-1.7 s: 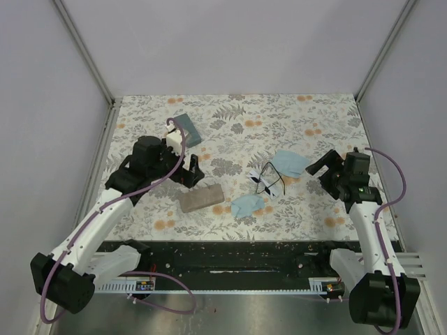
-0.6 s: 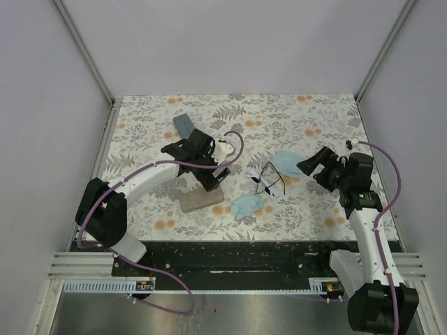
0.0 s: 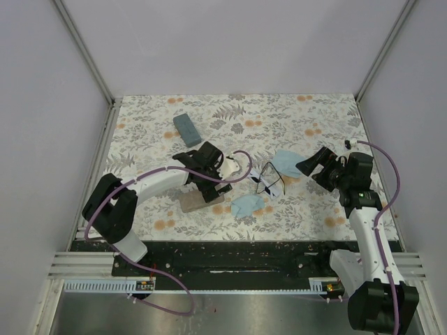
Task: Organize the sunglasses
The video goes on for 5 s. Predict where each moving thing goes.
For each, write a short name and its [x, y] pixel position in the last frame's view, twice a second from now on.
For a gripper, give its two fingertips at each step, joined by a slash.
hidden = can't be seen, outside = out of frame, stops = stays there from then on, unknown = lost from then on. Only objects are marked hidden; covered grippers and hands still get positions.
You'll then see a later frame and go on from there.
brown glasses case with green lining: [201, 198] [201, 198] [205, 199] [223, 182] [246, 151] [249, 148] [251, 151] [252, 153] [248, 160] [242, 166] [239, 166]
robot's left gripper: [205, 179]/[215, 199] [206, 183]/[215, 202] [207, 189]/[214, 203] [222, 169]/[232, 177] [244, 142]/[246, 138] [250, 139]/[247, 135] [251, 142]/[250, 139] [251, 144]/[251, 140] [238, 145]/[250, 144] [228, 155]/[242, 156] [226, 153]/[240, 155]
robot's right gripper: [297, 165]/[312, 175] [296, 165]/[311, 176] [296, 164]/[311, 175] [288, 163]/[300, 171] [271, 157]/[275, 158] [258, 155]/[259, 157] [254, 155]/[254, 155] [252, 156]/[254, 157] [251, 157]/[261, 159] [255, 159]/[272, 163] [253, 169]/[267, 170]

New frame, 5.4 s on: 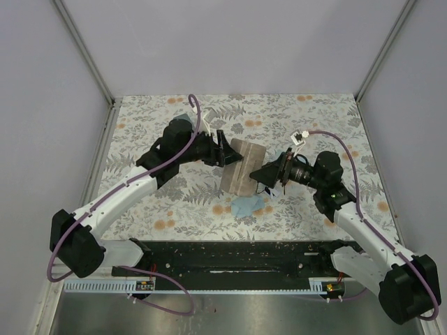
brown glasses case with green lining: [243, 167] [251, 165] [256, 167] [246, 166] [233, 165] [226, 165] stops
robot's left gripper: [231, 155]/[242, 157] [240, 150]/[248, 152] [230, 146]/[242, 149] [193, 152]/[213, 149] [182, 164]/[204, 162] [189, 164]/[210, 163] [199, 171]/[216, 164] [211, 162]/[227, 152] [216, 145]/[232, 136] [222, 139]/[238, 131] [221, 140]/[237, 132]
robot's right gripper: [250, 174]/[257, 169] [250, 171]/[250, 166] [250, 172]/[250, 171] [236, 155]/[238, 155] [227, 160]/[232, 162] [224, 157]/[237, 160] [235, 166]/[252, 167] [220, 155]/[237, 156] [223, 143]/[238, 140] [228, 138]/[244, 135] [227, 139]/[242, 137]

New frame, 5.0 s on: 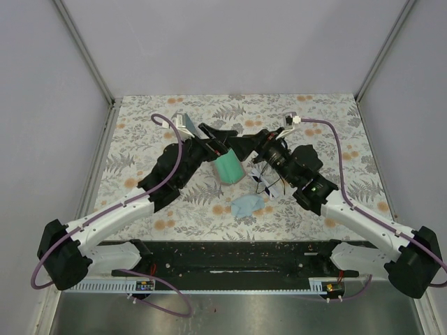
robot's left gripper: [221, 139]/[237, 132] [204, 144]/[224, 134] [198, 177]/[220, 174] [215, 191]/[236, 196] [221, 198]/[237, 203] [231, 203]/[240, 206] [231, 205]/[237, 207] [228, 205]/[234, 206] [231, 206]/[235, 207] [238, 203]/[238, 203] [226, 204]/[227, 204]
robot's right gripper: [227, 139]/[242, 136] [235, 158]/[254, 157] [256, 191]/[270, 192] [254, 198]/[267, 200] [260, 179]/[270, 183] [261, 170]/[275, 173] [263, 197]/[272, 200] [257, 206]/[265, 207] [260, 204]/[260, 204] [262, 204]/[262, 204] [266, 195]/[266, 195]

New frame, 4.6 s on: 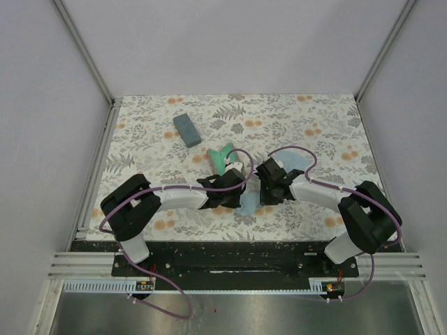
robot's left gripper: [238, 203]/[238, 203] [226, 202]/[226, 202] [230, 198]/[233, 199] [229, 206]/[234, 208] [234, 210]/[236, 211] [235, 209]/[235, 209] [233, 209]/[233, 209] [233, 209]/[233, 209] [231, 208]/[231, 208] [230, 204]/[230, 204] [245, 207]/[245, 207]
robot's right gripper: [263, 203]/[263, 203] [267, 192]/[267, 192] [266, 191]/[270, 192] [261, 195]/[269, 195] [257, 197]/[265, 198] [253, 199]/[261, 200] [251, 203]/[257, 203] [251, 202]/[251, 202] [248, 195]/[248, 195] [251, 182]/[251, 182] [255, 181]/[255, 181]

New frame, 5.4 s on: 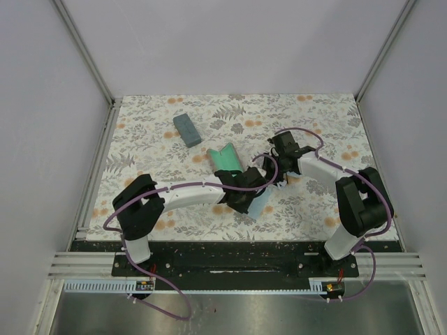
light blue cleaning cloth: [257, 200] [249, 208] [243, 211] [245, 202] [246, 201] [248, 203] stops
robot's left gripper: [242, 210]/[242, 210] [228, 206]/[228, 206] [225, 212]/[225, 212] [226, 197]/[226, 197] [228, 197]/[228, 197] [232, 202]/[232, 202] [234, 208]/[234, 208] [235, 213]/[236, 214] [233, 206]/[237, 210] [227, 201]/[230, 203] [228, 206]/[230, 207]
robot's right gripper: [258, 183]/[258, 183] [256, 198]/[256, 198] [254, 208]/[254, 208] [252, 188]/[252, 188] [253, 182]/[253, 182] [256, 187]/[256, 187] [260, 192]/[260, 192] [263, 196]/[263, 196] [263, 192]/[269, 194] stops

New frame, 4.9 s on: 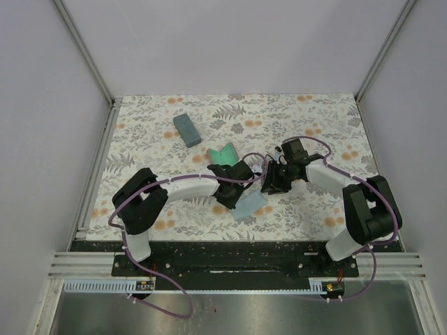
light blue cleaning cloth: [249, 206] [249, 206] [247, 207] [247, 207] [247, 207] [247, 208] [247, 209] [243, 206] [237, 192] [230, 176] [225, 173]
robot's left gripper: [228, 206]/[230, 207] [230, 207]/[230, 207] [229, 208]/[229, 208] [229, 208]/[229, 208] [229, 208]/[229, 208] [227, 207]/[229, 208] [228, 209]/[228, 209] [224, 206]/[224, 206] [221, 186]/[221, 186] [218, 163]/[218, 163] [215, 160]/[216, 160]
robot's right gripper: [261, 191]/[268, 193] [260, 192]/[268, 193] [257, 192]/[264, 193] [253, 190]/[259, 191] [255, 191]/[255, 191] [256, 193]/[256, 193] [256, 194]/[256, 194] [254, 191]/[254, 191] [250, 186]/[250, 186] [243, 177]/[243, 177] [237, 173]/[237, 173]

